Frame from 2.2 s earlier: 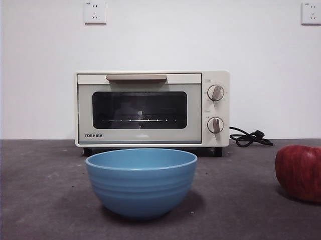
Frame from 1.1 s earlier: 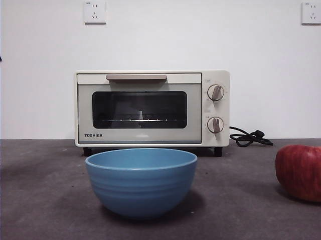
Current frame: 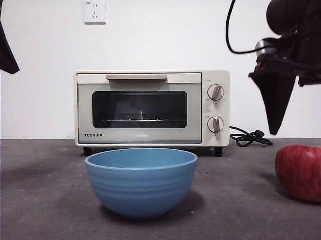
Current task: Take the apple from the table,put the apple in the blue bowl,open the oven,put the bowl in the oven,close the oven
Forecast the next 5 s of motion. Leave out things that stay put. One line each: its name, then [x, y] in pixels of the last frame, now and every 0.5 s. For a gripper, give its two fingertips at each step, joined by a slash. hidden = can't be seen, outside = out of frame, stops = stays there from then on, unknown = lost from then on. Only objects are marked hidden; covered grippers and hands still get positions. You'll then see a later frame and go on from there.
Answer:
red apple: [307, 173] [307, 174] [307, 174] [269, 147] [185, 114] [147, 136] [134, 169] [141, 171] stops
left gripper: [13, 74]/[19, 70] [14, 73]/[21, 69] [15, 73]/[22, 69] [15, 73]/[22, 69] [16, 73]/[22, 68] [16, 73]/[22, 68] [16, 72]/[23, 68] [30, 68]/[35, 64] [97, 43]/[100, 41] [130, 56]/[132, 53] [131, 72]/[133, 70]
right gripper: [274, 134]/[320, 140] [266, 165]/[320, 169] [281, 170]/[320, 171] [245, 142]/[288, 146] [159, 105]/[215, 115] [118, 126]/[180, 140] [103, 150]/[175, 165] [124, 69]/[181, 91] [241, 49]/[320, 73] [277, 52]/[320, 82] [279, 32]/[320, 67]

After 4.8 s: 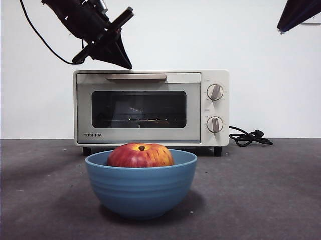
red apple: [141, 171] [141, 171] [141, 171] [141, 171] [141, 171] [141, 171] [141, 171] [141, 171] [141, 171] [141, 170] [134, 111]
blue bowl: [142, 183] [142, 183] [142, 183] [142, 183] [142, 183] [142, 183] [142, 183] [142, 183] [142, 183] [142, 182] [134, 118]
cream oven door with window: [139, 109] [139, 109] [137, 111] [135, 119] [131, 139] [131, 148] stops
left gripper: [130, 70]/[132, 67] [133, 77]/[135, 74] [135, 84]/[138, 81] [121, 104]/[125, 101] [102, 145]/[106, 142] [100, 129]/[105, 125] [28, 43]/[35, 38] outside outside outside outside
right gripper: [281, 33]/[320, 67] [276, 29]/[320, 65] [285, 23]/[320, 58] [300, 14]/[320, 48] [301, 15]/[320, 50] [300, 27]/[319, 61] [206, 90]/[246, 116] [185, 131]/[242, 150] [187, 161]/[232, 170] [181, 168]/[199, 173] [174, 107]/[181, 110]

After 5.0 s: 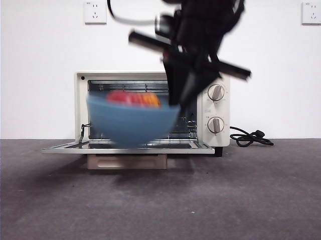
red apple: [132, 113] [159, 87] [168, 92] [170, 99] [169, 104] stops
blue bowl: [133, 120] [157, 94] [165, 98] [168, 105] [168, 110] stops
left gripper: outside outside outside outside outside outside outside [5, 60]/[11, 57] [20, 122]/[25, 118] [33, 157]/[37, 153] [42, 162]/[45, 158]
right gripper: [173, 108]/[181, 112] [185, 91]/[188, 96] [187, 99]/[190, 102] [189, 105]/[192, 108] [186, 104]/[194, 107] [187, 92]/[196, 95] [195, 62]/[207, 65] outside outside outside outside

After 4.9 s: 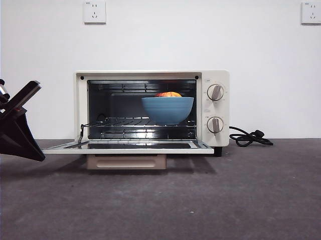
cream oven door with window: [131, 148] [131, 148] [131, 143] [136, 112] [139, 109] stops
left gripper: [42, 161]/[45, 157] [44, 167]/[47, 164] [50, 157]/[53, 153] [72, 104]/[74, 102] [81, 68]/[83, 66] [24, 6]/[27, 4] outside outside outside outside outside

